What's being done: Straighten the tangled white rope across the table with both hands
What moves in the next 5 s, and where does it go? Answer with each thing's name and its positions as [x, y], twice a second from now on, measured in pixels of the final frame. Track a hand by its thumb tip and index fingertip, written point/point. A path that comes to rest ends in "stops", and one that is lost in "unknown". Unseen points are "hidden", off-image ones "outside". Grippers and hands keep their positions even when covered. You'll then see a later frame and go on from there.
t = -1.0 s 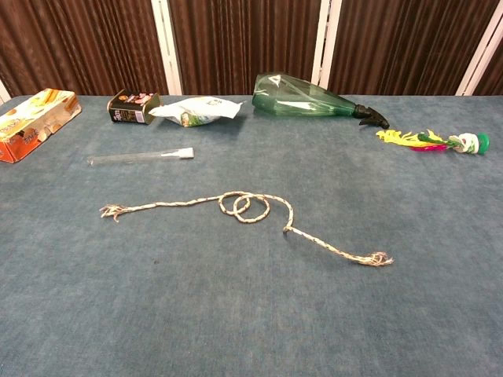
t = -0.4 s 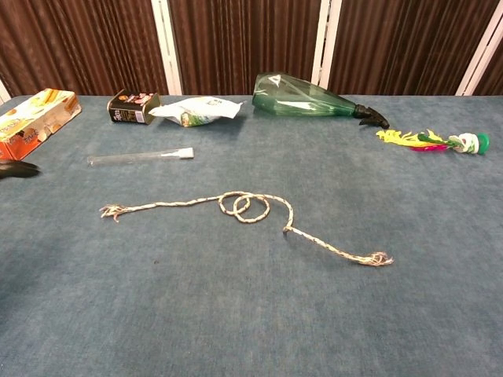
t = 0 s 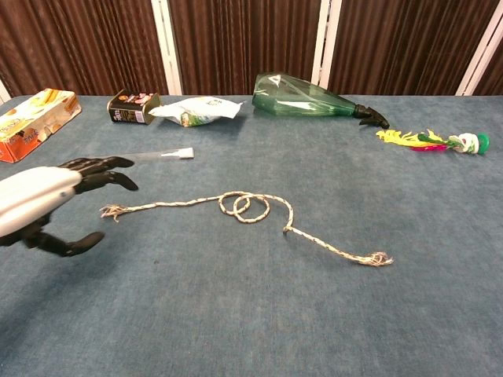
white rope: [251, 215] [251, 215] [251, 215] [251, 215] [251, 215] [247, 215] [242, 215] [239, 214] [238, 214] [238, 214] [249, 211]
left robot hand: [104, 234]/[138, 189] [129, 218]/[143, 202] [126, 217]/[132, 208] [124, 216]/[129, 209] [121, 213]/[122, 209] [109, 205]/[111, 201] [92, 201]/[95, 197] [83, 196]/[86, 192] [81, 196]/[84, 192] [80, 195]/[82, 191] [64, 189]/[67, 185]
right robot hand: outside outside outside outside outside outside [482, 257]/[460, 235] [393, 264]/[384, 250] [373, 263]/[367, 255] [367, 262]/[364, 255] [422, 223]/[418, 217]

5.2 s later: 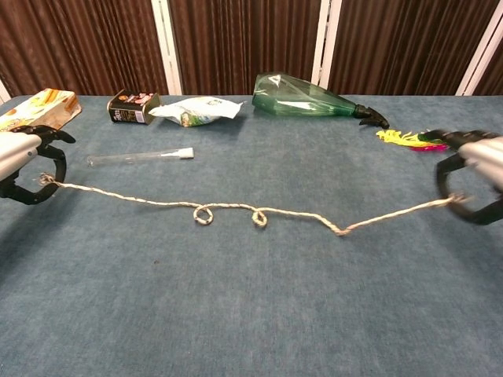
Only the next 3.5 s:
white rope: [255, 209] [281, 207] [288, 195] [290, 222] [288, 226] stops
left robot hand: [57, 186]/[60, 182] [35, 189]/[38, 185] [25, 193]/[28, 189] [35, 206]/[38, 201] [41, 213]/[46, 207] [35, 212]/[46, 194] [0, 185]/[8, 145] outside

